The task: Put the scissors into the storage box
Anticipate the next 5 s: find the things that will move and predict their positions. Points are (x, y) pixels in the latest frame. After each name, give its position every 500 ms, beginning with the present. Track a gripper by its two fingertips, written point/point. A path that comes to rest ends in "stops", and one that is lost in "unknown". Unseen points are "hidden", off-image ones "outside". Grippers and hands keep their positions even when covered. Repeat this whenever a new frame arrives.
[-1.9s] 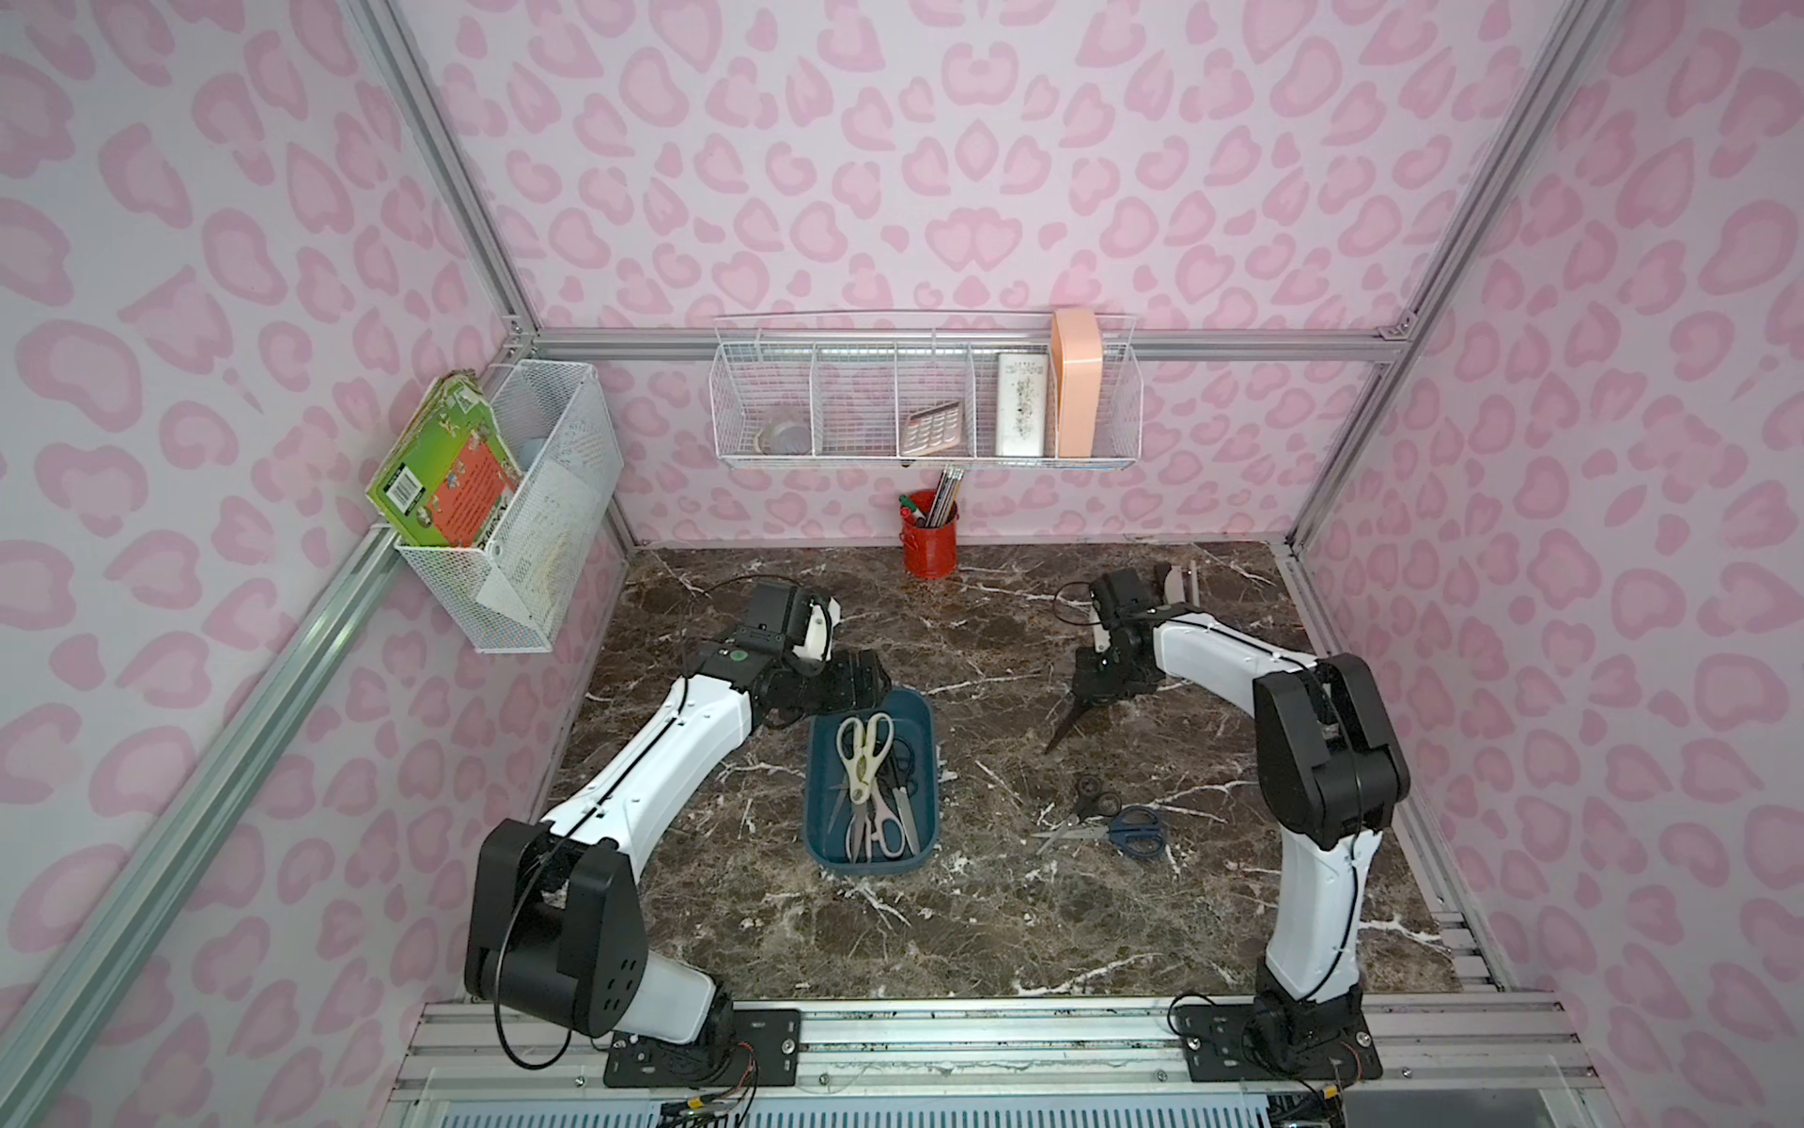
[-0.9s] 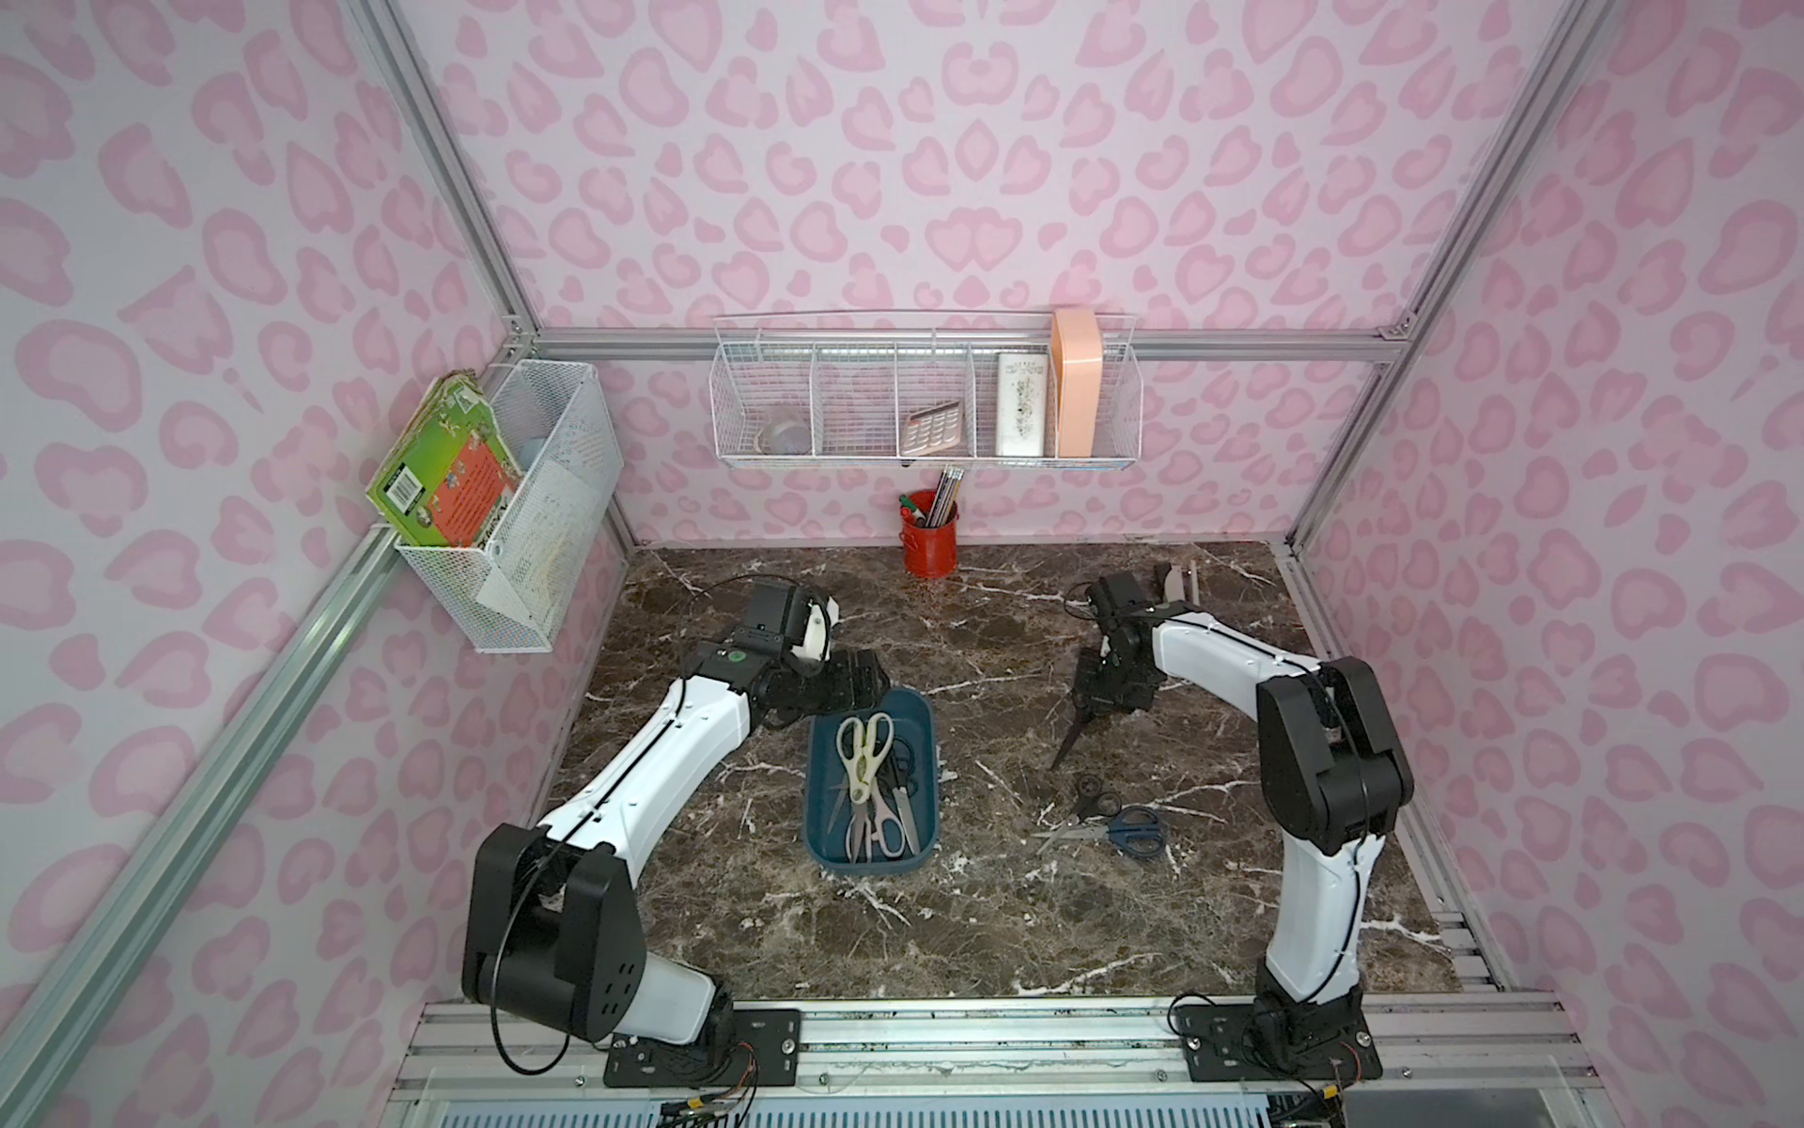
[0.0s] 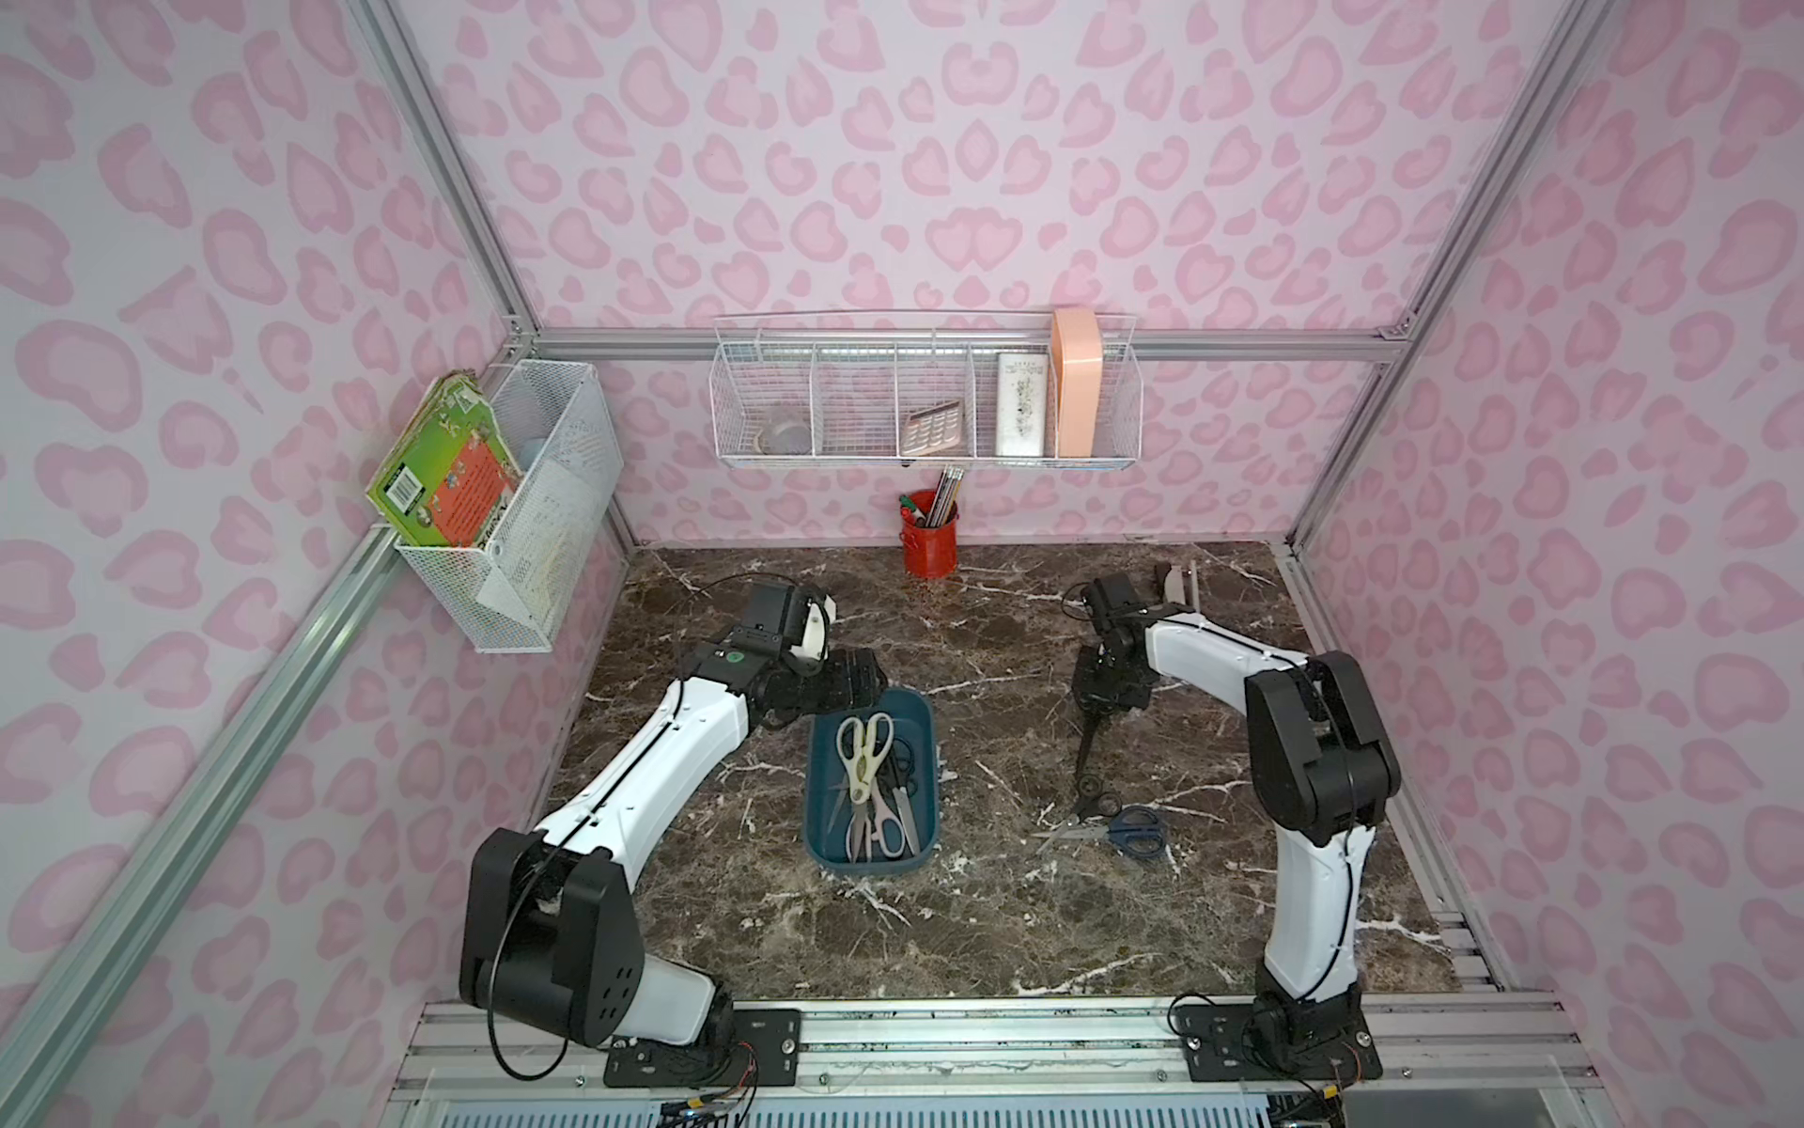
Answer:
large black scissors: (1088, 733) (1091, 722) (1082, 702) (1082, 702) (1079, 704) (1076, 706) (1074, 708) (1069, 698) (1069, 688) (1003, 701) (908, 729)
left gripper: (882, 694)/(882, 668) (882, 694)/(882, 668) (882, 694)/(882, 668) (882, 694)/(882, 668) (882, 694)/(882, 668) (882, 694)/(882, 668) (882, 694)/(882, 668) (882, 694)/(882, 668) (882, 694)/(882, 668) (853, 685)/(851, 660) (815, 674)/(809, 649)
right gripper: (1094, 711)/(1080, 699) (1094, 702)/(1080, 691) (1094, 654)/(1088, 634) (1102, 677)/(1096, 657) (1097, 679)/(1090, 660) (1092, 681)/(1084, 663) (1087, 683)/(1079, 666) (1082, 680)/(1075, 663) (1085, 672)/(1079, 655) (1023, 684)/(1018, 666) (930, 712)/(926, 693)

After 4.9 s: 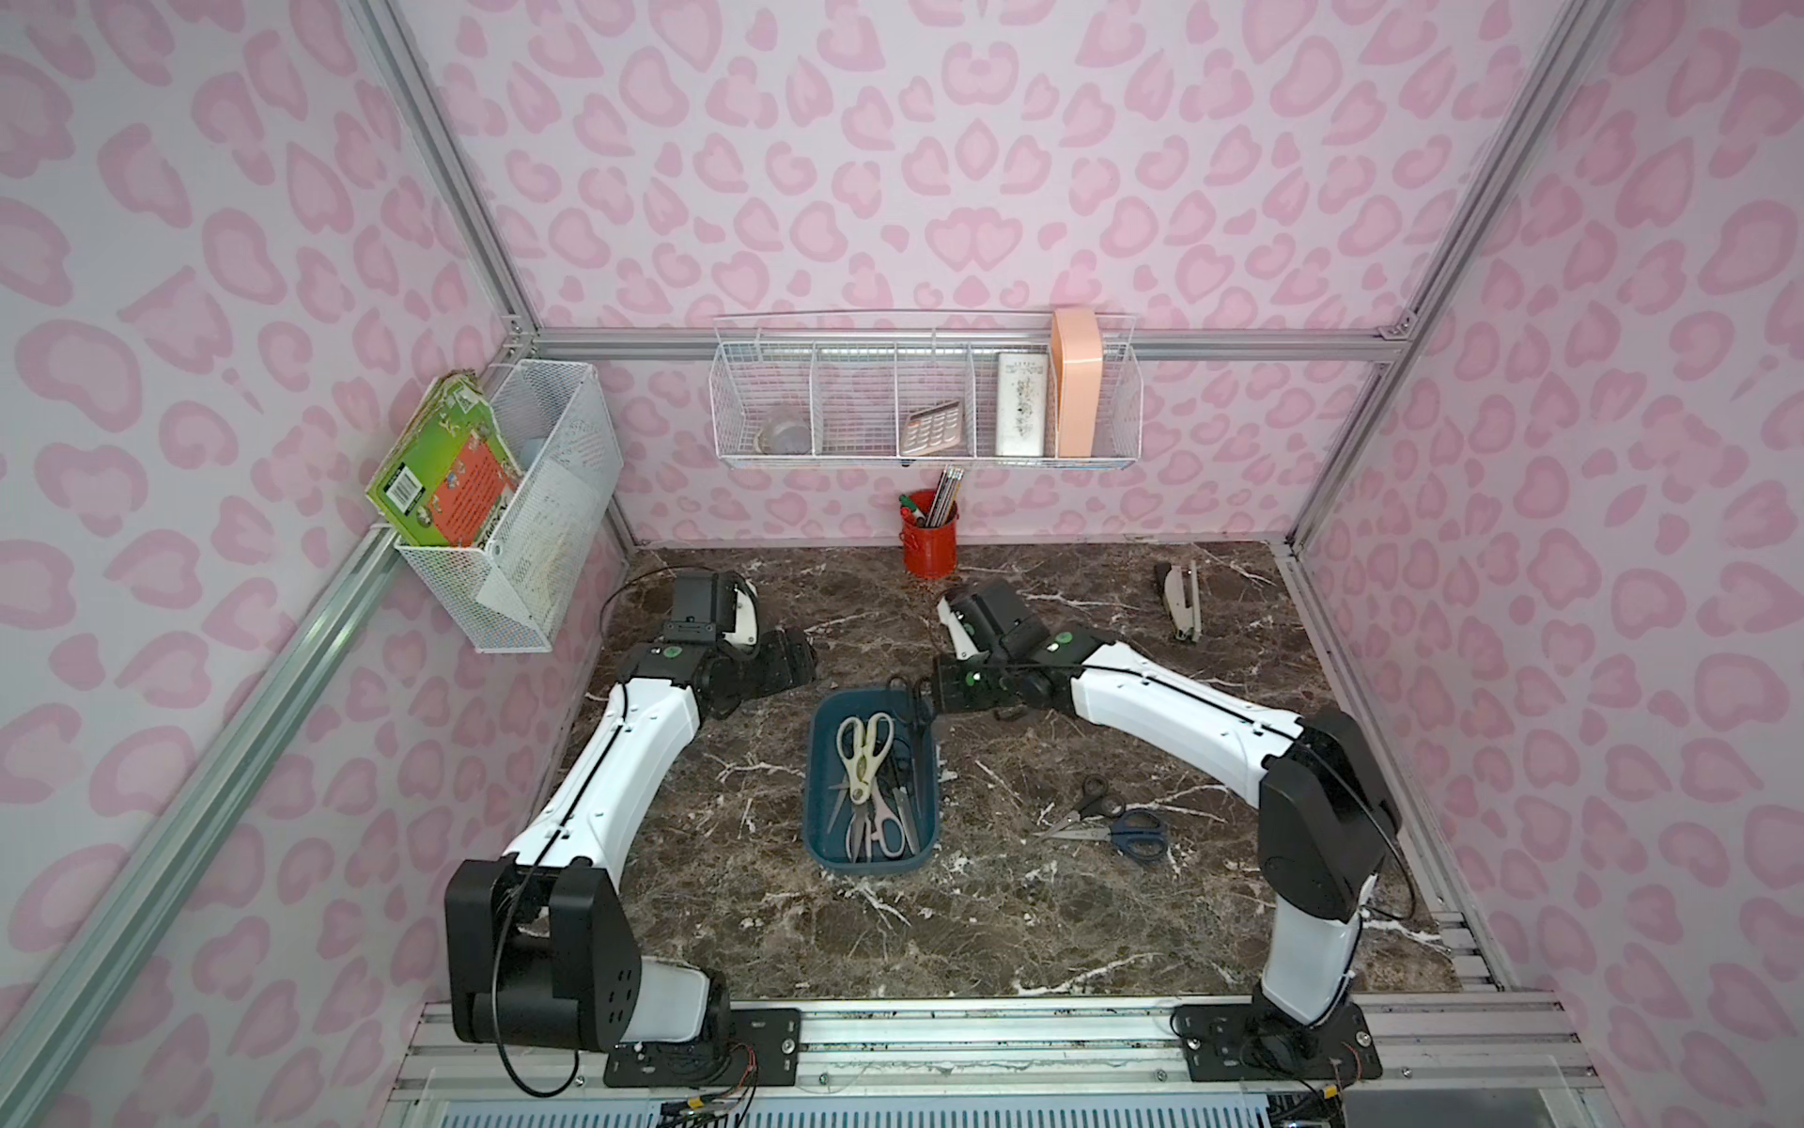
large black scissors: (913, 722) (888, 759) (887, 775) stops
small black-handled scissors: (1082, 804) (1082, 804) (1082, 804) (1082, 804) (1082, 804) (1082, 804) (1082, 804) (1082, 803) (1075, 789) (1064, 763) (1058, 757)
left gripper: (815, 674)/(809, 649) (815, 674)/(809, 649) (820, 673)/(813, 647) (864, 693)/(858, 666) (920, 729)/(917, 700) (919, 730)/(917, 702) (916, 730)/(913, 702) (913, 730)/(910, 702) stops
right gripper: (936, 705)/(933, 685) (905, 739)/(896, 722) (910, 734)/(903, 711) (990, 735)/(986, 705) (1079, 795)/(1080, 767) (1087, 807)/(1085, 783) (1089, 804)/(1085, 784) (1090, 800)/(1085, 783) (1081, 785)/(1075, 769) (1065, 754)/(1059, 740) (1060, 747)/(1054, 733)

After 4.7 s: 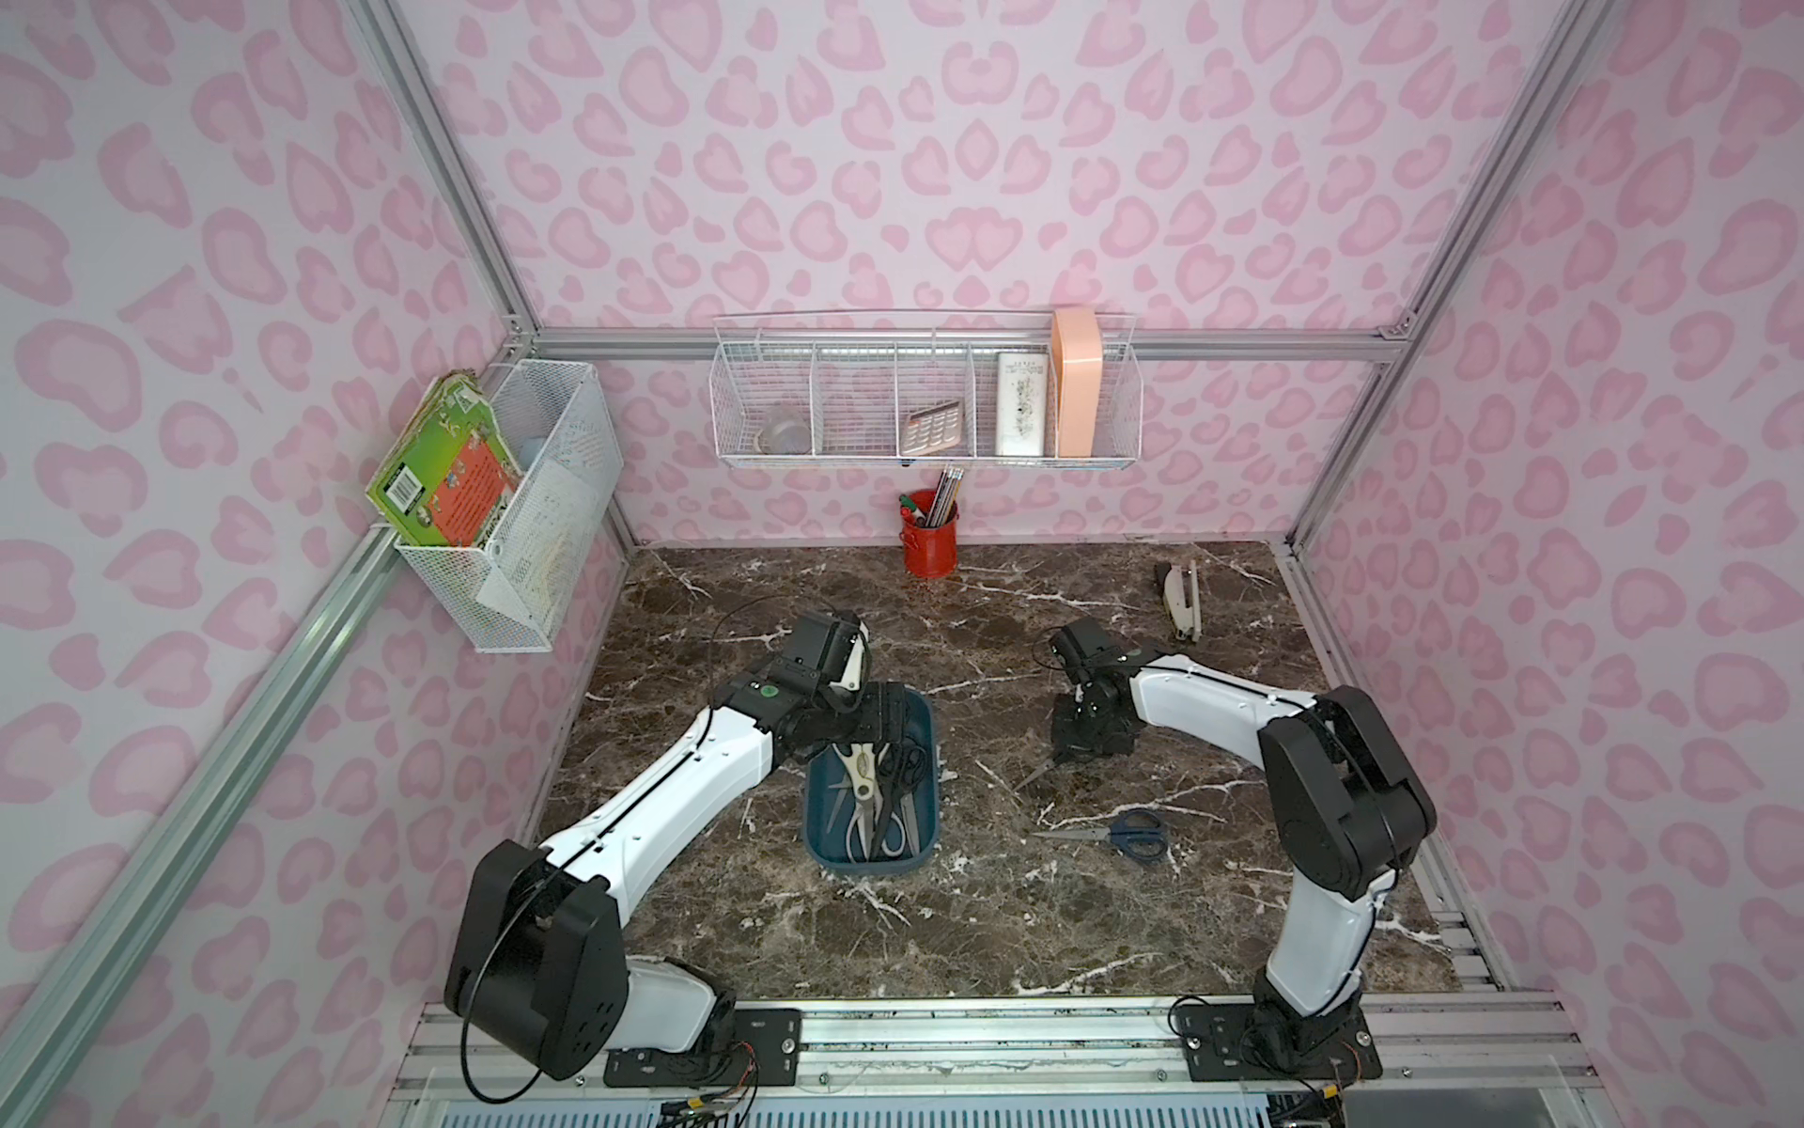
small black-handled scissors: (1060, 759) (1057, 756) (1054, 753) (1051, 750) (1053, 752) (1056, 751) (1057, 750) (1062, 719) (963, 729) (889, 771) (881, 794)
left gripper: (902, 733)/(902, 705) (901, 733)/(901, 705) (900, 733)/(900, 705) (899, 733)/(899, 705) (899, 733)/(899, 705) (899, 733)/(899, 705) (899, 733)/(899, 705) (899, 733)/(899, 705) (860, 696)/(857, 668) (826, 694)/(820, 666) (826, 694)/(820, 666)
right gripper: (1063, 750)/(1057, 736) (1058, 745)/(1052, 731) (1053, 741)/(1048, 727) (1049, 736)/(1043, 722) (1047, 736)/(1039, 722) (1047, 736)/(1037, 722) (1049, 736)/(1037, 722) (1054, 702)/(1045, 688) (957, 707)/(949, 693) (885, 746)/(875, 728) (883, 738)/(869, 713)

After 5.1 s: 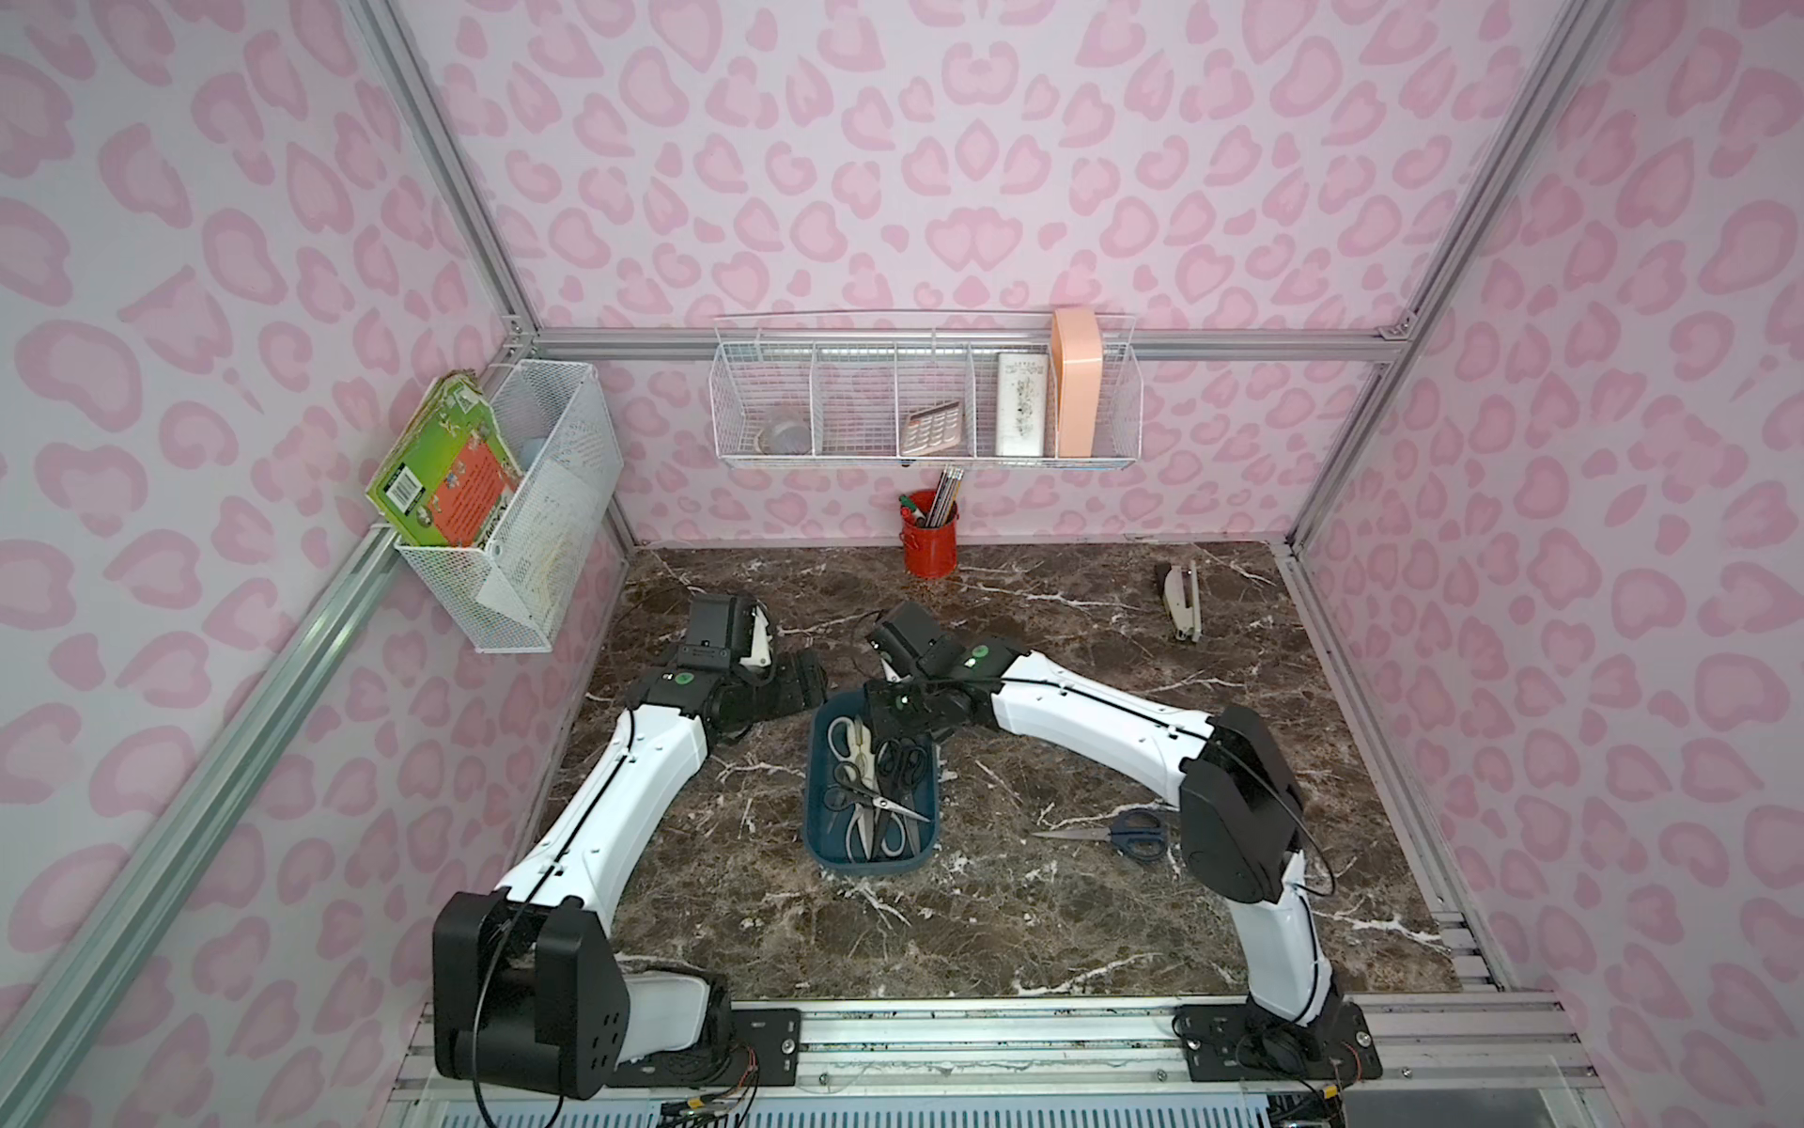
blue-handled scissors: (1116, 832) (1116, 832) (1116, 832) (1121, 831) (1131, 826) (1136, 824) (1138, 826) (1135, 826) (1095, 812) (999, 776) (912, 790)
left gripper: (826, 694)/(820, 666) (933, 728)/(933, 699) (956, 719)/(958, 694) (943, 722)/(946, 694) (939, 722)/(939, 694) (941, 722)/(942, 694) (936, 724)/(938, 695) (914, 733)/(913, 701) (877, 723)/(873, 692) (820, 704)/(813, 675) (776, 695)/(766, 668)
right gripper: (882, 736)/(868, 711) (1082, 736)/(1080, 708) (1102, 846)/(1105, 821) (1056, 842)/(1058, 817) (1083, 788)/(1082, 765) (1122, 804)/(1119, 779) (1124, 846)/(1121, 821) (1121, 846)/(1116, 826) (1081, 831)/(1075, 812) (988, 793)/(980, 776) (899, 802)/(891, 785)

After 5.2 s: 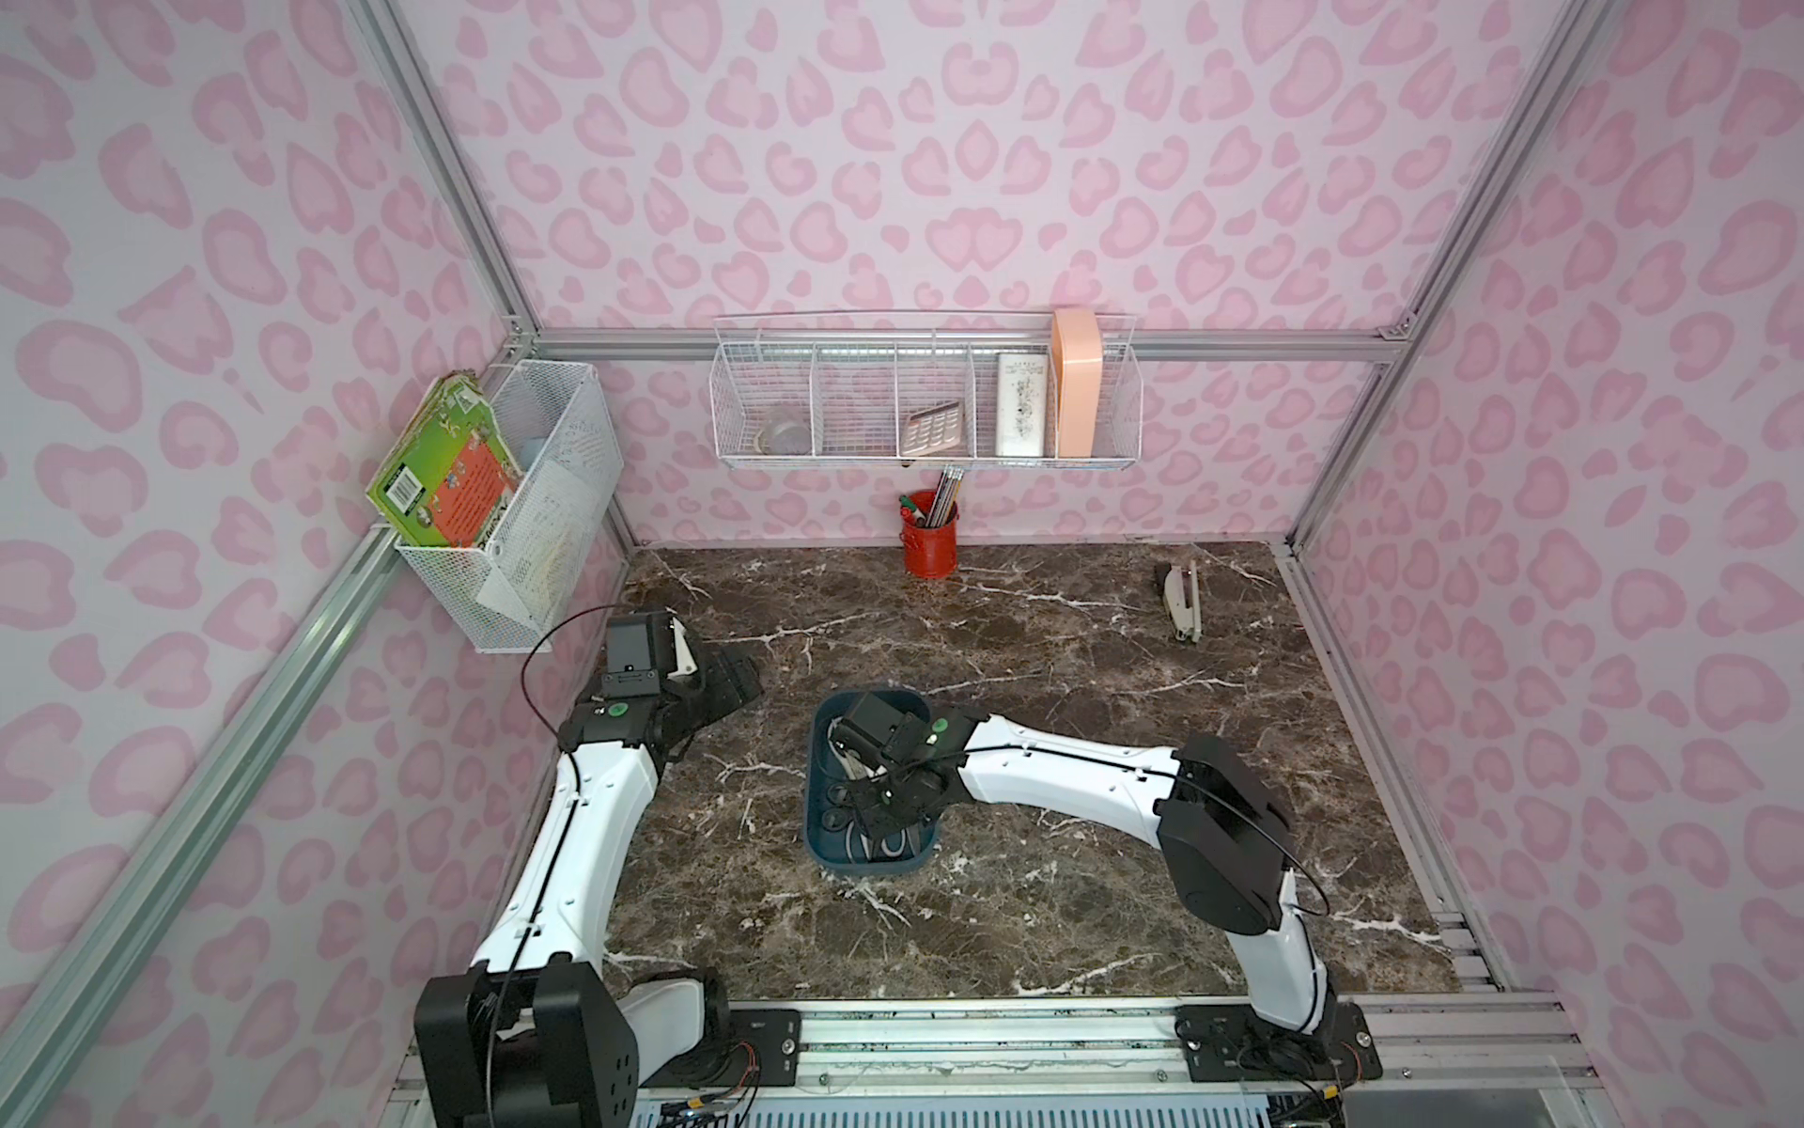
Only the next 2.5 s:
left gripper: (761, 694)/(750, 668) (753, 694)/(741, 668) (753, 708)/(741, 682) (774, 727)/(769, 696) (796, 746)/(796, 710) (798, 747)/(798, 711)
right gripper: (865, 818)/(857, 801) (882, 821)/(865, 798) (1049, 713)/(1046, 680) (1115, 727)/(1115, 688) (1182, 741)/(1185, 696) (1187, 742)/(1190, 697)

